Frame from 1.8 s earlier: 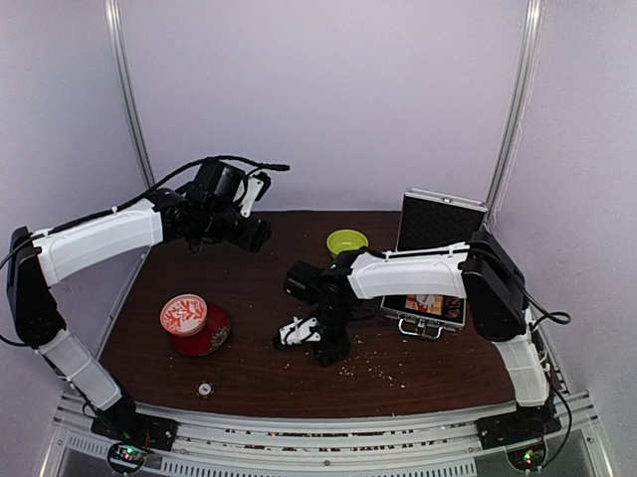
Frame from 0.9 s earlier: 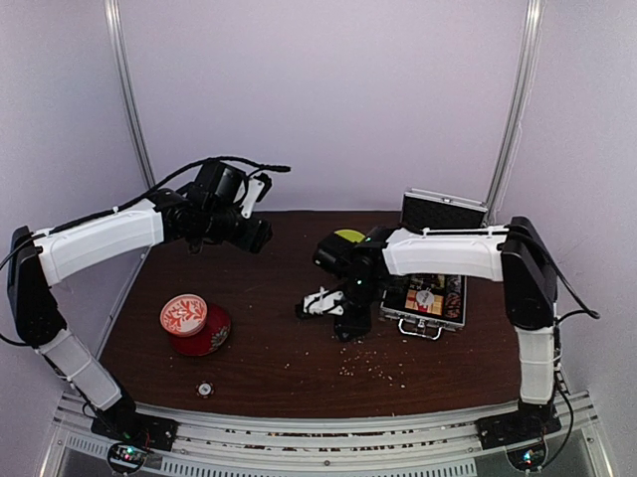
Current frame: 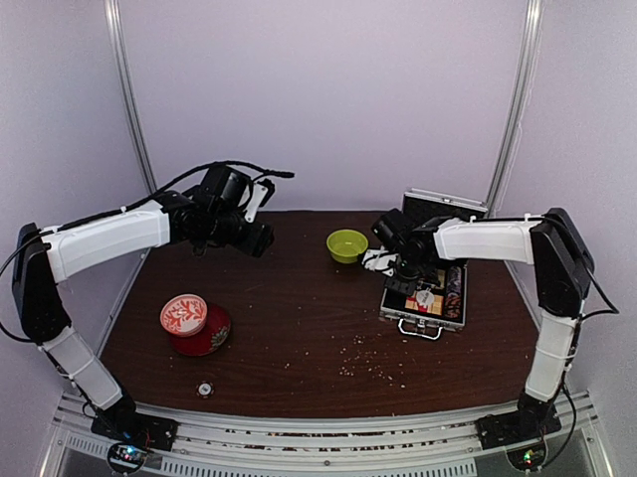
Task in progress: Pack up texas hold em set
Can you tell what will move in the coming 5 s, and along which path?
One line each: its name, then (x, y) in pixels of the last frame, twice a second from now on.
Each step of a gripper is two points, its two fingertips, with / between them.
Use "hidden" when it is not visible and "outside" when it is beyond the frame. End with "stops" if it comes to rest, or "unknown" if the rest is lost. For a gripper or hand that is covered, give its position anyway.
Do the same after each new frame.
robot's left gripper: (249, 229)/(271, 240) (249, 229)/(272, 241) (250, 230)/(272, 242) (251, 232)/(273, 243) (251, 232)/(273, 244) (251, 232)/(274, 244) (250, 233)/(273, 245) (241, 303)/(260, 316) (201, 353)/(225, 368) (190, 380)/(215, 395) (200, 387)/(216, 397)
robot's right gripper: (397, 287)/(403, 273) (398, 291)/(403, 277) (397, 287)/(402, 273) (397, 290)/(404, 272) (397, 293)/(405, 273) (397, 290)/(405, 269) (387, 281)/(396, 260) (388, 336)/(389, 318) stops

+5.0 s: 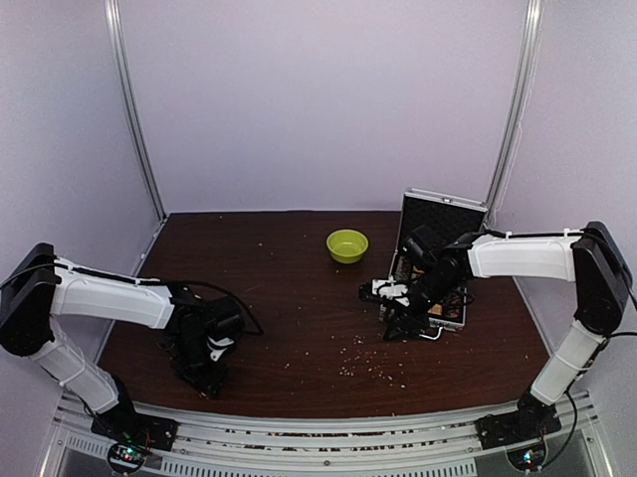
white and black poker chip: (205, 392) hidden hidden hidden (321, 349) (321, 349) (321, 349) hidden hidden hidden hidden
robot's left gripper: (200, 387)/(216, 397) (256, 368)/(270, 377) (315, 343)/(328, 352) (310, 321)/(327, 335) (257, 249)/(277, 262) (252, 222)/(273, 234) (247, 216)/(268, 227) (247, 216)/(269, 228) (249, 220)/(270, 232) stops
robot's right gripper: (385, 338)/(385, 321) (389, 335)/(390, 319) (401, 314)/(404, 300) (400, 311)/(403, 297) (365, 313)/(367, 293) (336, 345)/(335, 322) (323, 354)/(320, 332) (324, 360)/(320, 339) stops

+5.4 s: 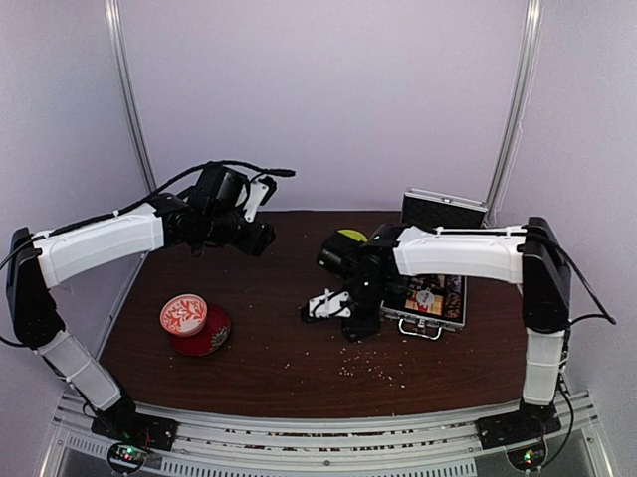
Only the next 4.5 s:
robot's left gripper: (252, 226)/(273, 238) (254, 229)/(274, 240) (256, 232)/(276, 243) (256, 232)/(276, 244) (257, 234)/(277, 246) (257, 234)/(277, 246) (256, 234)/(276, 246) (242, 224)/(262, 237) (217, 206)/(241, 218) (212, 200)/(237, 212)
robot's right gripper: (352, 339)/(351, 323) (399, 298)/(403, 284) (398, 287)/(403, 273) (396, 290)/(401, 277) (396, 292)/(403, 273) (396, 293)/(403, 274) (398, 284)/(408, 265) (438, 224)/(454, 211) (492, 170)/(527, 170) (509, 161)/(545, 169)

